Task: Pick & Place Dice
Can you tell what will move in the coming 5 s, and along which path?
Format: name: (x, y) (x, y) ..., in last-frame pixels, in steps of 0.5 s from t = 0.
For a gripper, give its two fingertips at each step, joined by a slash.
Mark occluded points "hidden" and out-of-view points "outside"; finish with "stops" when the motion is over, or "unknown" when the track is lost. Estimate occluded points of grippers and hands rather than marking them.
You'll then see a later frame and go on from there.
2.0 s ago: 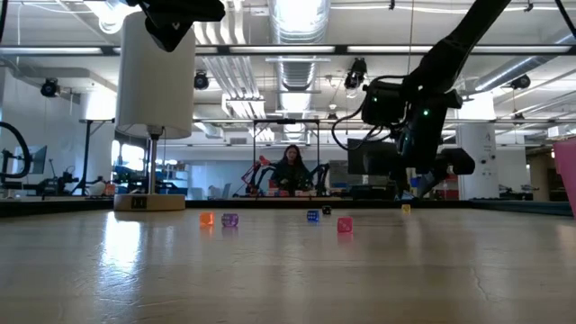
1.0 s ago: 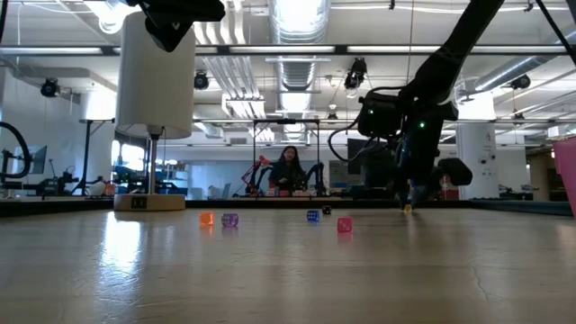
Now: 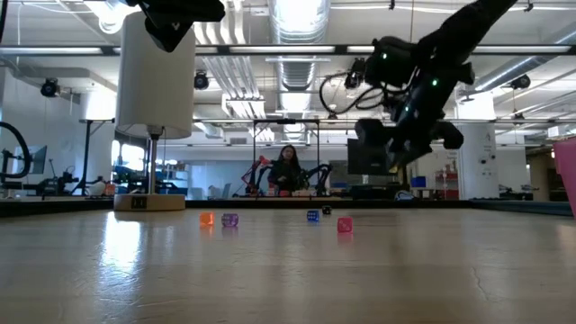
yellow die: (393, 168) (384, 138) (389, 111) (402, 80) hidden hidden hidden hidden hidden hidden hidden
robot's right gripper: (389, 170)/(394, 170) (378, 139)/(382, 139) (384, 111)/(388, 112) (393, 85)/(394, 88) outside/(480, 5) outside outside outside outside outside outside

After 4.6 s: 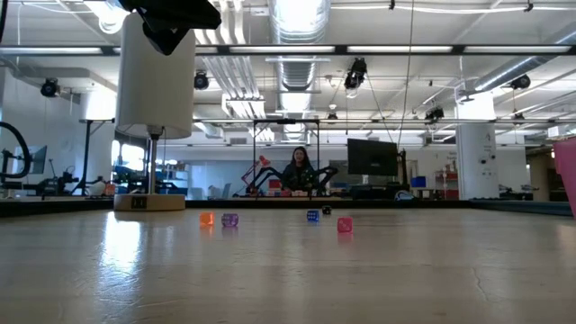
orange die: (207, 219) (207, 219) (207, 219) (216, 219) (224, 219) (247, 219) (252, 217) stops
purple die: (229, 220) (229, 220) (229, 220) (229, 220) (229, 220) (229, 220) (230, 220) (234, 220) (265, 216) (308, 218) (308, 218)
robot's left gripper: (219, 23)/(217, 19) (219, 23)/(217, 19) (186, 88)/(185, 85) (179, 184)/(179, 184) (199, 219)/(200, 220) (243, 210)/(245, 211) (216, 207)/(216, 207) (220, 221)/(221, 222) (258, 213)/(259, 213) (305, 223)/(306, 224) (301, 188)/(302, 189)
robot's right gripper: outside outside (405, 16)/(405, 16) (388, 13)/(388, 13) (387, 10)/(387, 10) (385, 6)/(385, 6) (385, 6)/(385, 6) (385, 6)/(385, 6) (384, 4)/(384, 4) (383, 1)/(383, 1) outside

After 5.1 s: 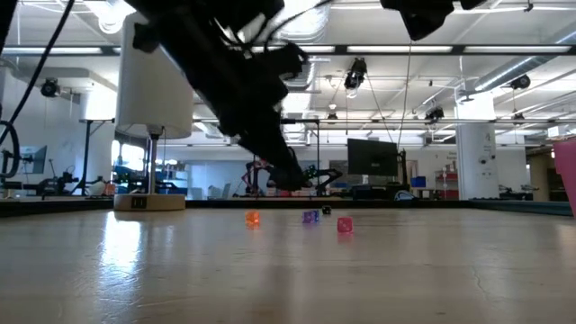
robot's left gripper: (292, 171)/(293, 171) (241, 89)/(242, 89) (218, 48)/(218, 48) (213, 44)/(214, 43) stops
robot's right gripper: (383, 0)/(383, 0) (388, 65)/(388, 65) (365, 120)/(365, 120) (358, 126)/(357, 127) (346, 167)/(337, 169) (339, 197)/(333, 196) (345, 235)/(339, 229) (343, 231)/(341, 230) (346, 179)/(344, 179) (412, 47)/(405, 52) outside

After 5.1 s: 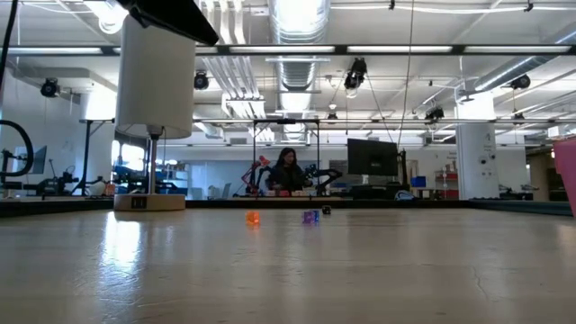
robot's left gripper: (216, 41)/(217, 40) (217, 40)/(217, 39) (219, 37)/(220, 35) (219, 37)/(220, 35) (219, 37)/(220, 35) (219, 36)/(220, 35) (219, 37)/(220, 36) (216, 46)/(217, 45) (213, 127)/(214, 127) (222, 151)/(223, 151) (232, 194)/(233, 194)
robot's right gripper: outside outside outside outside outside outside outside (434, 42)/(427, 44) (407, 50)/(402, 51) (401, 27)/(398, 29) (400, 24)/(397, 26)

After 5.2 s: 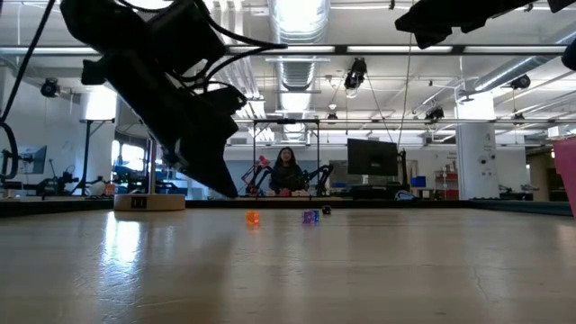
orange die: (252, 217) (252, 217) (253, 218) (253, 218) (253, 218) (261, 219) (286, 219) (288, 219) stops
robot's left gripper: (233, 196)/(234, 197) (237, 218)/(239, 219) (240, 220)/(242, 220) (237, 225)/(238, 226) (238, 226)/(239, 227) (251, 220)/(252, 220) (280, 228)/(281, 228) (322, 223)/(324, 224) (323, 196)/(325, 197) (261, 209)/(262, 210) (290, 226)/(291, 228)

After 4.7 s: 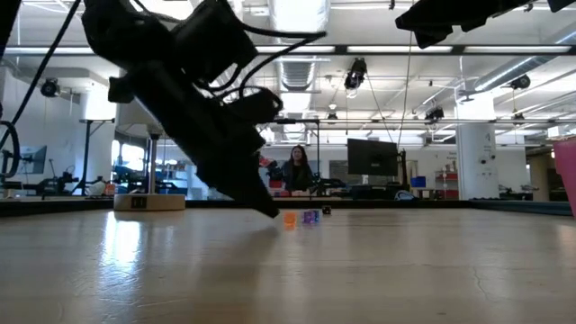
orange die: (289, 219) (294, 219) (294, 218) (300, 218) (322, 217) (345, 216) (356, 216) stops
purple die: (308, 218) (308, 218) (308, 218) (313, 217) (333, 217) (356, 216) (367, 216) stops
robot's left gripper: (273, 215)/(274, 216) (305, 225)/(306, 226) (292, 206)/(293, 207) (284, 216)/(285, 218) (310, 219)/(312, 220) (349, 213)/(351, 214) (330, 181)/(332, 182) (293, 119)/(294, 119) (272, 95)/(273, 95) stops
robot's right gripper: (401, 20)/(398, 23) (401, 21)/(398, 23) (401, 21)/(398, 24) (401, 22)/(398, 24) (401, 21)/(398, 23) (401, 21)/(398, 24) (404, 25)/(400, 29) (399, 56)/(389, 65) (379, 123)/(372, 126) (373, 182)/(368, 181) (367, 213)/(362, 211)

